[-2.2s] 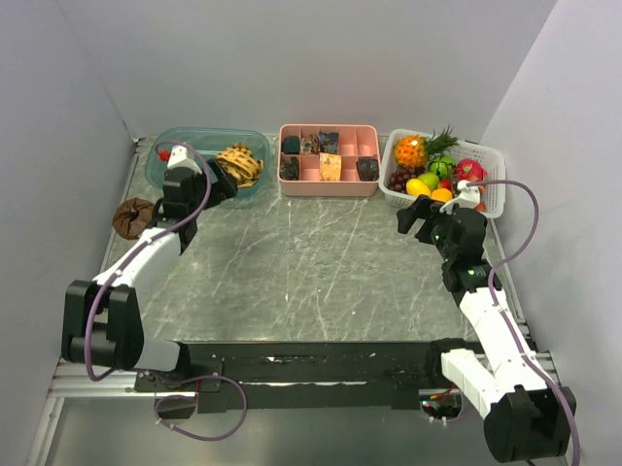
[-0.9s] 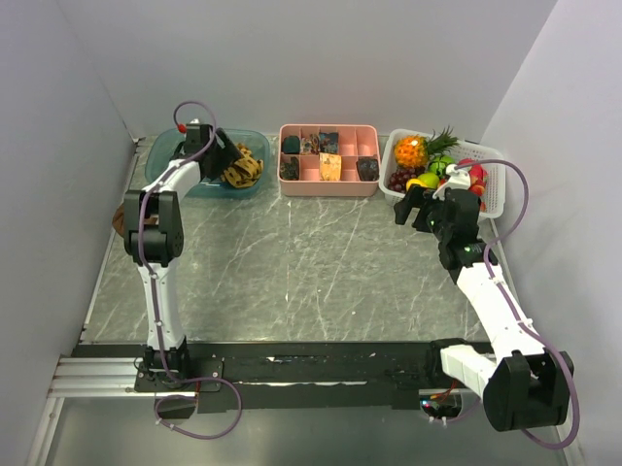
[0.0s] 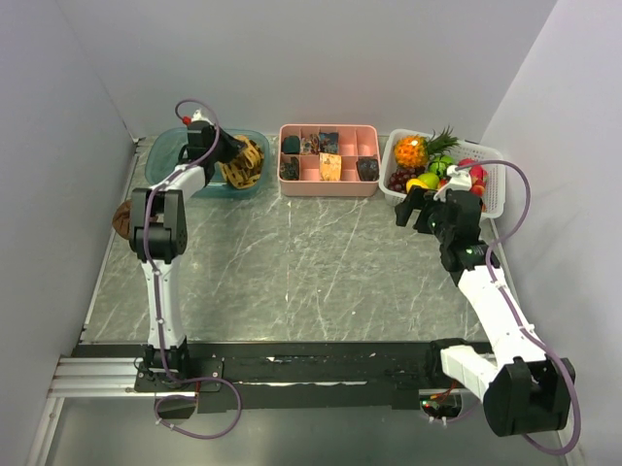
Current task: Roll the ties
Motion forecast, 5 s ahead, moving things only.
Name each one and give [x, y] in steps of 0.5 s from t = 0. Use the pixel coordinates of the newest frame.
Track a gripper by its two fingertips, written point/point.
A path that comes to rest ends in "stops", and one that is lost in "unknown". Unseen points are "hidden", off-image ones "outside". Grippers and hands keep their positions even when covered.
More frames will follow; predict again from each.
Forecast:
yellow patterned tie: [242, 162] [285, 149] [347, 205] [309, 252] stops
robot's left gripper: [246, 145]/[246, 145] [317, 117]/[317, 117] [327, 149]/[327, 149] [280, 244]/[280, 244] [255, 230]/[270, 219] [238, 231]/[258, 216] [267, 262]/[293, 262] [301, 283]/[327, 291] [302, 300]/[324, 305] [305, 294]/[325, 299] [310, 287]/[326, 291]
robot's right gripper: [397, 207]/[427, 211] [407, 199]/[438, 203] [416, 201]/[449, 205] [392, 226]/[420, 229] [336, 263]/[361, 257] [311, 279]/[334, 273] [317, 268]/[342, 264] [341, 252]/[367, 255] [341, 259]/[366, 261] stops

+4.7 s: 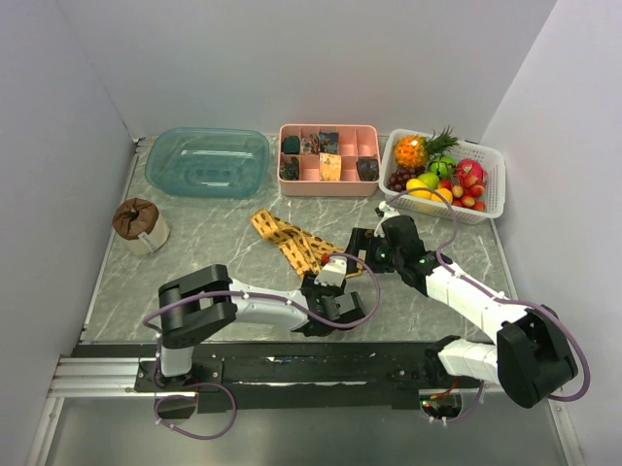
robot's left gripper: [308, 290]/[326, 294] [311, 285]/[328, 289] [323, 283]/[323, 283] [312, 266]/[312, 266] [300, 254]/[300, 254] [295, 233]/[296, 233] [288, 237]/[299, 235] [272, 234]/[287, 232] [255, 256]/[271, 254] [246, 251]/[263, 248] [247, 242]/[263, 241]
robot's right gripper: [340, 260]/[365, 262] [341, 261]/[366, 262] [341, 264]/[366, 265] [325, 265]/[346, 261] [305, 263]/[327, 247] [303, 256]/[326, 238] [299, 243]/[320, 224] [301, 242]/[320, 224] [291, 276]/[303, 258] [299, 298]/[306, 287] [292, 281]/[292, 281]

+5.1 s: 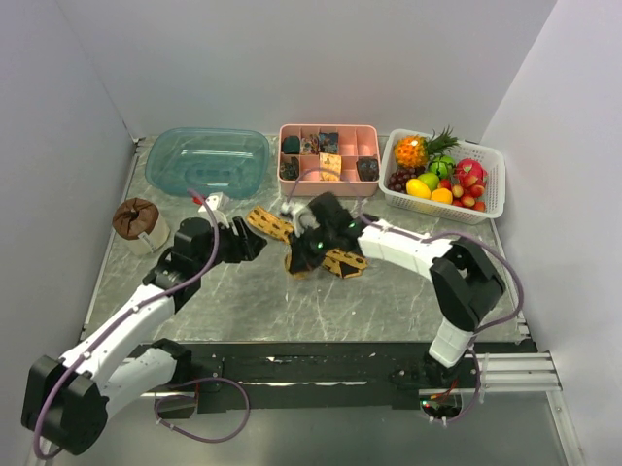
yellow patterned tie: [305, 246] [308, 246] [308, 246] [308, 246] [308, 246] [308, 246] [308, 242] [307, 234] [306, 225] [351, 205] [374, 181]
robot's left gripper: [249, 241]/[266, 241] [286, 255]/[302, 264] [281, 247]/[308, 260] [282, 237]/[311, 253] [295, 244]/[311, 254] [301, 253]/[301, 253] [294, 232]/[295, 232] [306, 161]/[306, 161] [313, 159]/[313, 159] [378, 139]/[378, 139] [392, 81]/[392, 81]
robot's right gripper: [291, 270]/[291, 270] [291, 247]/[291, 247] [292, 246]/[292, 246] [292, 247]/[292, 247] [293, 249]/[293, 249] [296, 246]/[300, 245] [316, 224]/[331, 219] [348, 213]/[373, 205] [352, 230]/[377, 225] [381, 224]/[411, 221] [389, 224]/[420, 223]

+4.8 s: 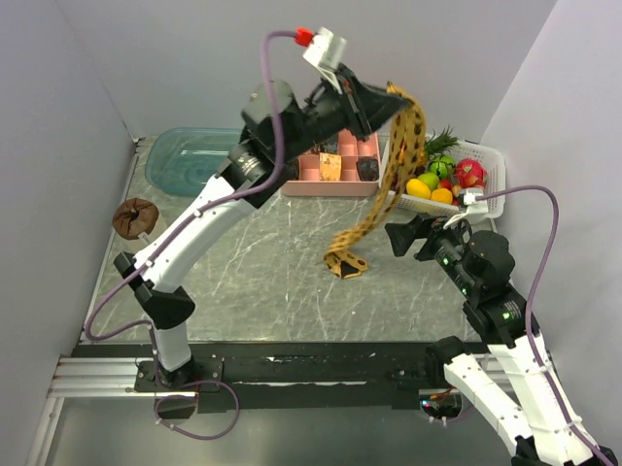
yellow patterned tie: [387, 187] [359, 173] [317, 200] [284, 229] [275, 241] [278, 245] [287, 252] [290, 253] [293, 254] [305, 257] [313, 260]
robot's left gripper: [407, 99]/[407, 99] [353, 71]/[353, 71] [320, 96]/[320, 96] [247, 142]/[247, 142] [211, 175]/[211, 175] [185, 188]/[196, 181] [169, 205]/[194, 186] [189, 208]/[215, 193] [198, 209]/[223, 195] [216, 209]/[240, 200] [270, 228]/[270, 228]
robot's right gripper: [388, 223]/[419, 221] [385, 223]/[416, 220] [360, 226]/[386, 221] [338, 254]/[361, 250] [341, 262]/[341, 262] [349, 265]/[349, 265] [368, 270]/[368, 270] [393, 272]/[393, 272] [365, 271]/[365, 271] [365, 274]/[365, 274] [385, 276]/[385, 276]

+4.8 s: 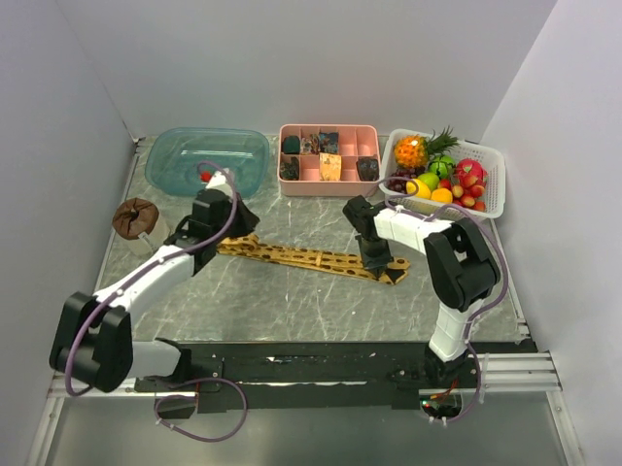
robot's left gripper: [258, 219]/[258, 219] [278, 245]/[278, 245] [242, 246]/[242, 246] [194, 238]/[194, 238] [180, 237]/[180, 237] [177, 235]/[177, 235] [188, 236]/[191, 234] [197, 231]/[211, 222] [200, 233]/[214, 224] stops
robot's right gripper: [379, 275]/[379, 275] [387, 277]/[387, 277] [387, 277]/[387, 277] [387, 277]/[387, 277] [389, 278]/[389, 278] [400, 279]/[400, 279] [403, 269]/[403, 269] [395, 253]/[422, 258] [400, 267]/[421, 271] [411, 270]/[411, 270] [413, 269]/[413, 269]

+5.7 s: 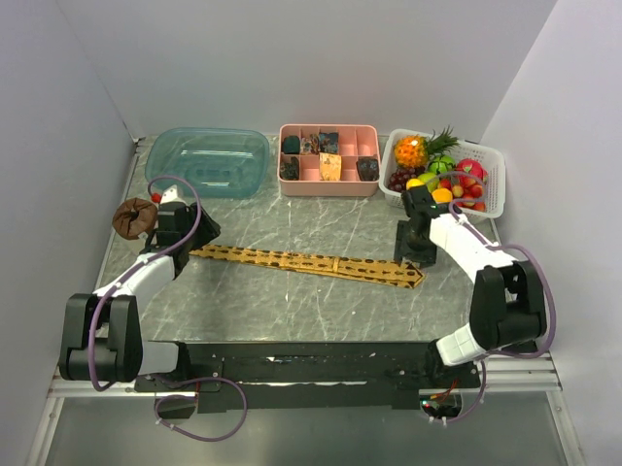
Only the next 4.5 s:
yellow patterned tie: [317, 265] [319, 265] [322, 266] [326, 267] [328, 268] [330, 269] [333, 270] [338, 272] stops
robot's left gripper: [203, 234]/[218, 226] [204, 235]/[219, 226] [203, 233]/[222, 222] [203, 232]/[220, 222] [204, 231]/[218, 223] [204, 231]/[218, 223] [204, 229]/[219, 221] [212, 231]/[212, 231] [203, 243]/[203, 243] [194, 248]/[194, 248]
robot's right gripper: [400, 264]/[419, 267] [368, 262]/[368, 262] [372, 262]/[372, 262] [402, 268]/[402, 268] [390, 258]/[390, 258] [376, 263]/[376, 263] [387, 270]/[387, 270] [392, 266]/[392, 266] [365, 245]/[365, 245] [352, 245]/[352, 245]

